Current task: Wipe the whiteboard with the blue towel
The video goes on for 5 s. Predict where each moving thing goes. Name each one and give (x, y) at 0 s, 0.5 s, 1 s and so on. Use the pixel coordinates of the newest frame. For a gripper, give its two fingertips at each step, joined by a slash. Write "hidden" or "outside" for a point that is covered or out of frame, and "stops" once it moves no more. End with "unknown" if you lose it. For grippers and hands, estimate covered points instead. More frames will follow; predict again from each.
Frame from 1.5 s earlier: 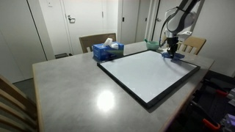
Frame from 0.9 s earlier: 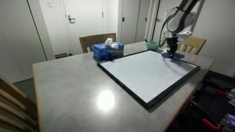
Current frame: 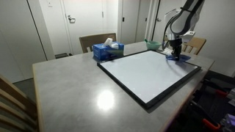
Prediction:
blue towel: (178, 58) (176, 59) (174, 60) (173, 60) (172, 60) (167, 61) (161, 62) (158, 63) (154, 65) (150, 66) (143, 69)
gripper: (179, 59)/(178, 60) (179, 60)/(179, 61) (175, 60)/(174, 61) (172, 62)/(172, 63) (172, 63)/(171, 63) (167, 63)/(166, 63) (159, 65)/(158, 65) (156, 66)/(155, 67) (154, 66)/(153, 67) (150, 68)/(149, 69) (143, 71)/(142, 72)

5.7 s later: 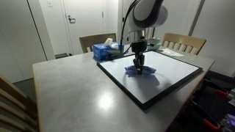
blue towel: (140, 70) (132, 77) (122, 80) (121, 81) (123, 88) (130, 92) (132, 91) (134, 89) (135, 85) (138, 83) (144, 82)
gripper: (141, 73)/(140, 74) (133, 80)/(132, 80) (121, 82)/(119, 83) (121, 83)/(119, 83) (123, 89)/(121, 90) (131, 94)/(128, 95) (132, 93)/(130, 94) (133, 90)/(131, 92) (135, 87)/(133, 88) (137, 85)/(136, 86) (143, 84)/(141, 85)

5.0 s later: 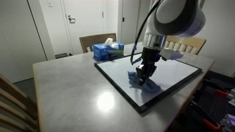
blue towel: (144, 82) (147, 81) (148, 81) (155, 78) (160, 76) (161, 75) (164, 73) (170, 69) (177, 67) (180, 66) (181, 65)
gripper: (143, 84)/(141, 85) (146, 84)/(145, 85) (147, 83)/(146, 84) (154, 80)/(153, 81) (160, 78)/(159, 79) (160, 78)/(158, 78) (163, 75)/(161, 76) (169, 72)/(168, 72) (178, 70)/(177, 70) (179, 69)/(178, 69) (179, 67)/(178, 68)

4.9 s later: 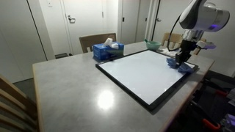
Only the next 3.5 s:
blue towel: (180, 66) (182, 64) (184, 61) stops
gripper: (179, 68)/(178, 68) (182, 66)/(181, 66) (184, 63)/(183, 63) (182, 61)/(181, 61) (182, 61)/(180, 62) (186, 61)/(182, 64) (188, 56)/(182, 60) unknown

